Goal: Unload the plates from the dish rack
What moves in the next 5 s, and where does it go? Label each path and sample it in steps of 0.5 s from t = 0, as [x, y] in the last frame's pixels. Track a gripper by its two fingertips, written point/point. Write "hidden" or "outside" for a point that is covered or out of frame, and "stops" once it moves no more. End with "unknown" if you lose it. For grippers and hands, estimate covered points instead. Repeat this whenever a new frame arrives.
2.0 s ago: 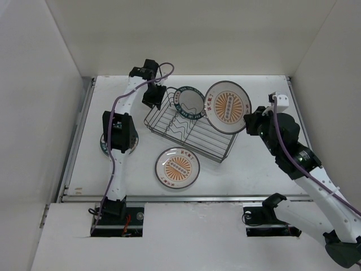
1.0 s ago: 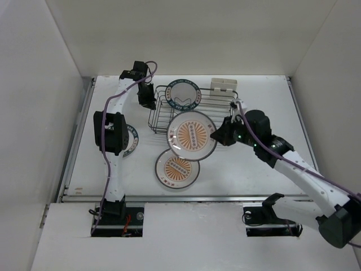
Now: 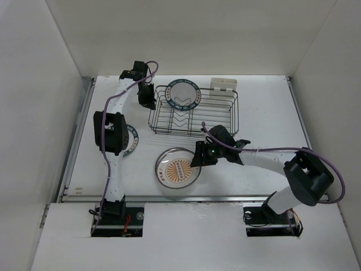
green-rimmed white plate: [183, 95] [182, 95] [182, 95] [182, 95] [182, 95] [182, 93] [182, 88] [179, 90] [162, 127] [158, 134] [156, 137]
wire dish rack: [194, 110] [193, 110] [193, 110] [193, 110] [193, 110] [191, 112] [189, 116] stops
robot's left gripper: [154, 109]/[155, 108] [153, 109]/[154, 109] [148, 104]/[154, 103] [141, 96]/[155, 95] [121, 101]/[139, 102] [120, 111]/[138, 113] [124, 111]/[141, 113] [129, 103]/[146, 106] [134, 113]/[149, 118] [141, 128]/[142, 129] [136, 130]/[138, 130]
robot's right gripper: [190, 166]/[197, 165] [192, 166]/[203, 164] [193, 160]/[205, 157] [181, 107]/[199, 101] [186, 88]/[201, 82] [189, 85]/[189, 84] [194, 80]/[194, 80] [195, 74]/[195, 74] [171, 121]/[171, 120] [170, 124]/[170, 124] [166, 126]/[167, 126]

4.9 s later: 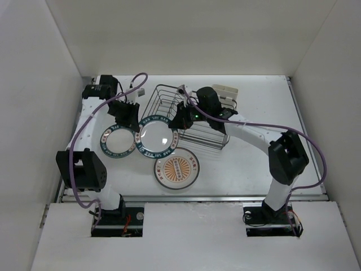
green-rimmed white plate: [156, 137] [153, 137] [149, 139] [128, 137] [118, 138] stops
wire dish rack: [189, 116] [189, 116] [189, 116] [189, 116] [189, 116] [189, 116] [190, 114] [192, 108] stops
robot's left gripper: [138, 130]/[140, 131] [134, 129]/[135, 129] [132, 134]/[133, 134] [109, 135]/[110, 135] [99, 141]/[100, 140] [100, 145]/[105, 141] [98, 147]/[107, 139] [98, 146]/[107, 138] [98, 146]/[107, 138] [96, 146]/[107, 139] [74, 143]/[92, 134]
robot's right gripper: [168, 126]/[168, 126] [163, 127]/[165, 125] [161, 129]/[166, 126] [164, 113]/[173, 109] [219, 98]/[233, 102] [229, 113]/[241, 117] [231, 113]/[231, 113] [228, 102]/[228, 102] [230, 95]/[243, 96] [254, 79]/[274, 85] [262, 104]/[283, 110]

